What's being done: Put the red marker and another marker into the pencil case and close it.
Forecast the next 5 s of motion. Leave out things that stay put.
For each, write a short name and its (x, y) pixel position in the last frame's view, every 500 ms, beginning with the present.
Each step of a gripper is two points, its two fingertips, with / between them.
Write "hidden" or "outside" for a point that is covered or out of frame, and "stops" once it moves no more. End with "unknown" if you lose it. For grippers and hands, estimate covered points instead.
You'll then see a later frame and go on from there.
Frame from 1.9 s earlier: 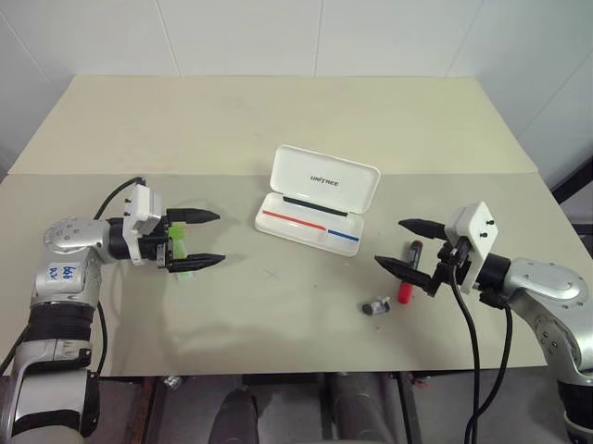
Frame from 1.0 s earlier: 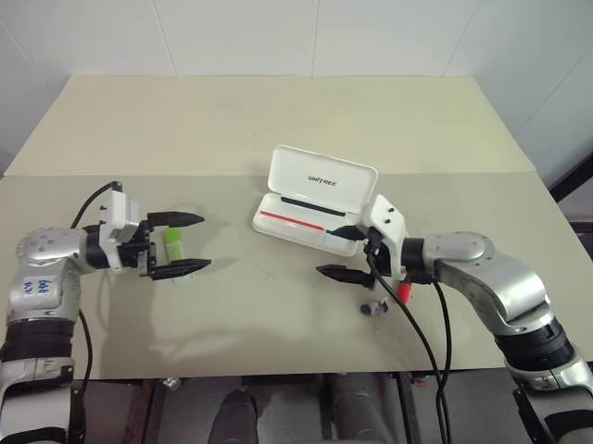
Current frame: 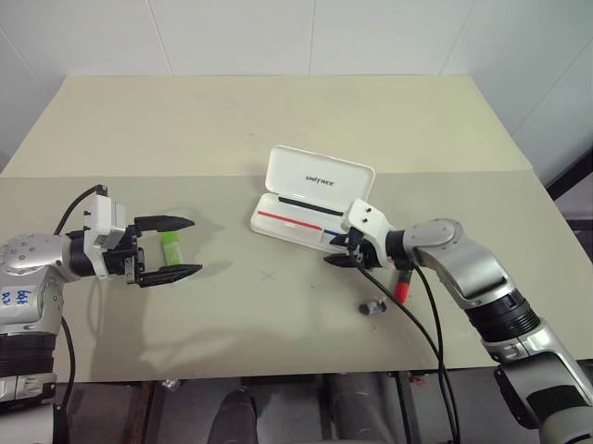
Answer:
white pencil case: (314, 200) (301, 203) (291, 233) (291, 241) stops
red-capped marker: (406, 271) (406, 271) (406, 271) (406, 271) (406, 271) (406, 271) (408, 271) (416, 272) (425, 272) (359, 240) (302, 248)
left gripper: (195, 223)/(203, 266) (197, 221)/(205, 264) (200, 219)/(208, 263) (202, 220)/(209, 263) (210, 221)/(216, 265) (220, 223)/(225, 267) (227, 226)/(232, 269) (227, 226)/(231, 270) (227, 227)/(231, 270) (226, 226)/(230, 269) (217, 232)/(225, 275)
right gripper: (329, 242)/(323, 259) (320, 252)/(316, 260) (320, 281)/(319, 287) (318, 276)/(320, 306) (351, 262)/(342, 293) (394, 249)/(370, 274) (416, 244)/(387, 262) (415, 246)/(396, 259) (414, 248)/(404, 255) (332, 221)/(332, 231) (268, 239)/(271, 250)

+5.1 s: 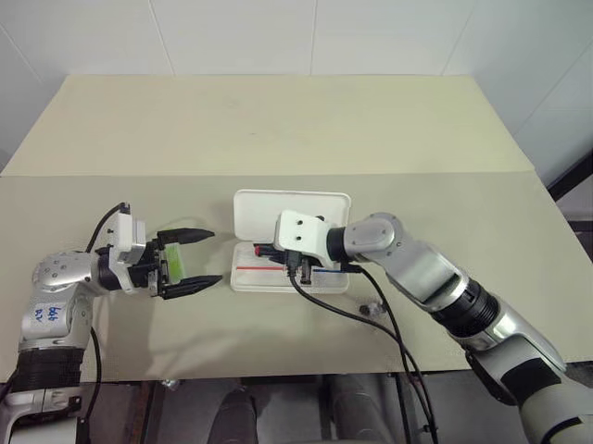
flat green highlighter: (174, 255) (174, 255) (174, 255) (174, 255) (179, 252) (204, 235) (228, 218) (256, 231) (265, 251) (271, 264) (273, 269)
left gripper: (215, 234)/(223, 277) (213, 234)/(223, 277) (204, 228)/(224, 264) (166, 229)/(205, 238) (160, 242)/(196, 243) (194, 224)/(220, 233) (227, 206)/(243, 223) (260, 219)/(267, 239) (274, 239)/(278, 259) (283, 253)/(287, 272) (286, 259)/(288, 277)
right gripper: (257, 245)/(260, 256) (262, 243)/(266, 270) (274, 219)/(267, 268) (314, 219)/(307, 265) (321, 223)/(314, 266) (338, 234)/(334, 279) (356, 246)/(353, 293) (377, 260)/(377, 308) (384, 266)/(381, 313) stops

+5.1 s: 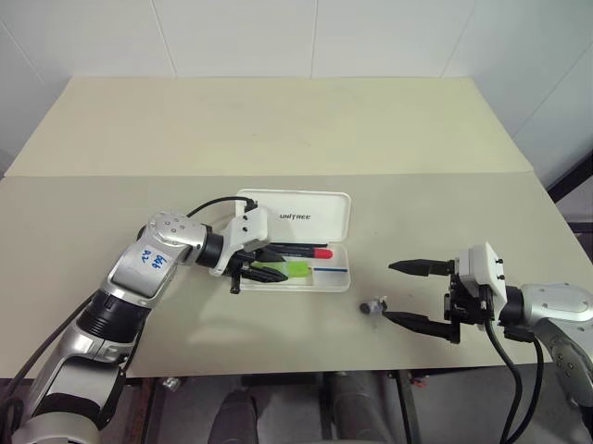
small grey figure-shaped eraser: (372, 306) (372, 306) (372, 306) (372, 304) (371, 287) (346, 270) (330, 268) (334, 275) stops
left gripper: (286, 260)/(288, 278) (276, 259)/(276, 288) (264, 256)/(262, 296) (254, 254)/(252, 301) (257, 250)/(256, 299) (238, 245)/(237, 294) (210, 239)/(211, 286) (198, 223)/(203, 270) (206, 188)/(212, 222) (224, 162)/(227, 174) (244, 192)/(245, 195)
right gripper: (388, 266)/(382, 313) (383, 272)/(381, 317) (376, 280)/(379, 322) (371, 287)/(375, 319) (371, 281)/(370, 295) (348, 263)/(344, 277) (332, 262)/(329, 275) (333, 250)/(332, 281) (349, 236)/(346, 280) (372, 230)/(367, 275) (390, 231)/(385, 277)

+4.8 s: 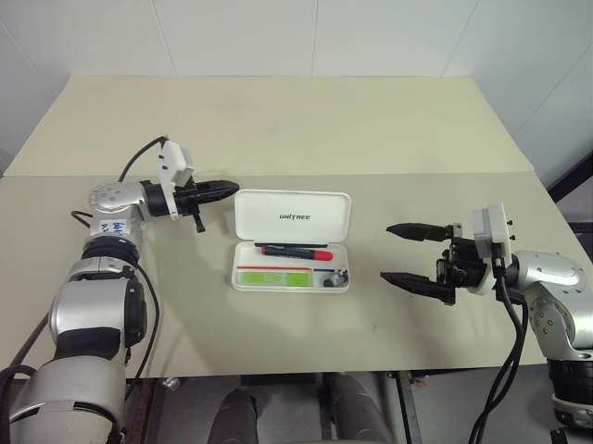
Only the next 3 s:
white pencil case: (291, 241) (292, 248) (292, 265) stops
left gripper: (238, 185)/(239, 188) (253, 203)/(253, 206) (266, 244)/(266, 247) (272, 255)/(272, 257) (277, 238)/(276, 241) (264, 197)/(269, 226) (251, 195)/(260, 241)
right gripper: (385, 228)/(380, 275) (396, 234)/(392, 280) (408, 216)/(409, 262) (401, 219)/(401, 265) (396, 223)/(395, 269) (392, 227)/(390, 272) (391, 227)/(390, 272)

